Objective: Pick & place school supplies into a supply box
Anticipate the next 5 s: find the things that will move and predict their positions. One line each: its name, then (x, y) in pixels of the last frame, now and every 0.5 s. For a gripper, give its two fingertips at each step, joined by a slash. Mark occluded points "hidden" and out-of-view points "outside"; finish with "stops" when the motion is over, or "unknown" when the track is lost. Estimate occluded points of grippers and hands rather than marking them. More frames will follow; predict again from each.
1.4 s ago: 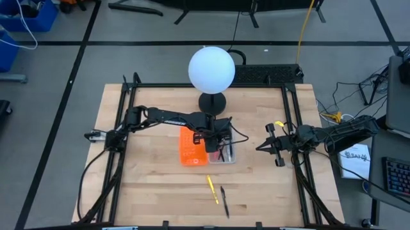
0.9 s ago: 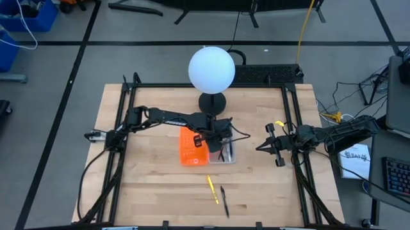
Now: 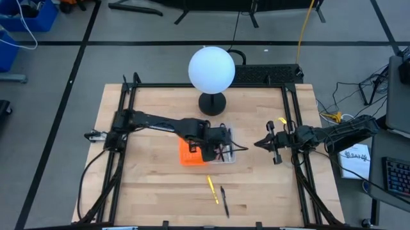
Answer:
robot's left gripper: (216, 145)/(215, 146) (183, 168)/(183, 168) (173, 162)/(172, 162) (169, 154)/(169, 154) (170, 150)/(170, 151) stops
robot's right gripper: (254, 144)/(254, 144) (253, 138)/(253, 138) (252, 135)/(252, 135) (251, 134)/(251, 134) (247, 135)/(247, 135) (228, 174)/(228, 174) (227, 206)/(227, 206) (224, 202)/(229, 198) (222, 199)/(228, 195) (226, 197)/(232, 194) (237, 191)/(240, 189)

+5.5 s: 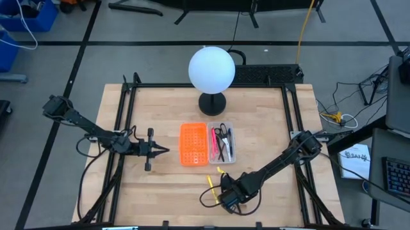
robot's right gripper: (242, 191)/(244, 187) (238, 188)/(241, 184) (235, 186)/(240, 180) (241, 194)/(246, 188) (246, 190)/(246, 189) (238, 190)/(238, 189) (231, 176)/(232, 176) (222, 164)/(223, 164) (216, 139)/(217, 139) (217, 140)/(218, 140) (218, 143)/(219, 143)

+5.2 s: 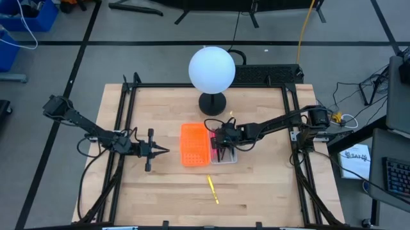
robot's left gripper: (170, 151)/(170, 152) (169, 154)/(169, 155) (170, 153)/(169, 154) (167, 150)/(167, 151) (168, 144)/(168, 145) (169, 146)/(169, 147) (169, 147)/(169, 148) (187, 159)/(187, 160) (211, 189)/(211, 189) (224, 192)/(217, 196) (219, 191)/(212, 195)
robot's right gripper: (217, 144)/(220, 143) (214, 140)/(219, 140) (233, 125)/(235, 123) (231, 141)/(231, 141) (246, 136)/(246, 136) (252, 135)/(252, 135) (258, 134)/(258, 134) (257, 133)/(257, 133) (256, 135)/(256, 135) (254, 137)/(254, 137) (254, 138)/(254, 138)

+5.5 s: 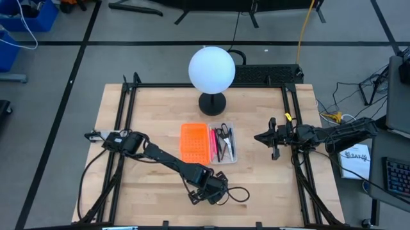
yellow pen: (213, 189) (213, 179) (213, 169) (213, 159) (215, 150) (215, 143) stops
robot's left gripper: (214, 192)/(208, 196) (209, 193)/(208, 194) (206, 184)/(205, 184) (214, 162)/(213, 162) (217, 152)/(217, 152) (216, 147)/(216, 147) (216, 147)/(215, 147) (219, 142)/(216, 143) (214, 159)/(213, 160) (180, 170)/(180, 171) (157, 173)/(157, 173)

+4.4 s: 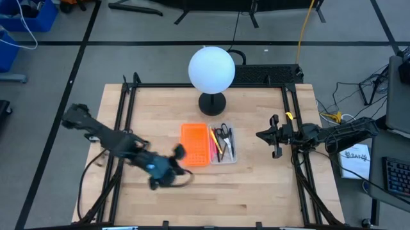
robot's left gripper: (189, 172)/(189, 173) (159, 175)/(159, 175) (149, 148)/(149, 148) (153, 149)/(153, 149) (158, 151)/(158, 151) (159, 155)/(159, 155) (163, 144)/(163, 144) stops

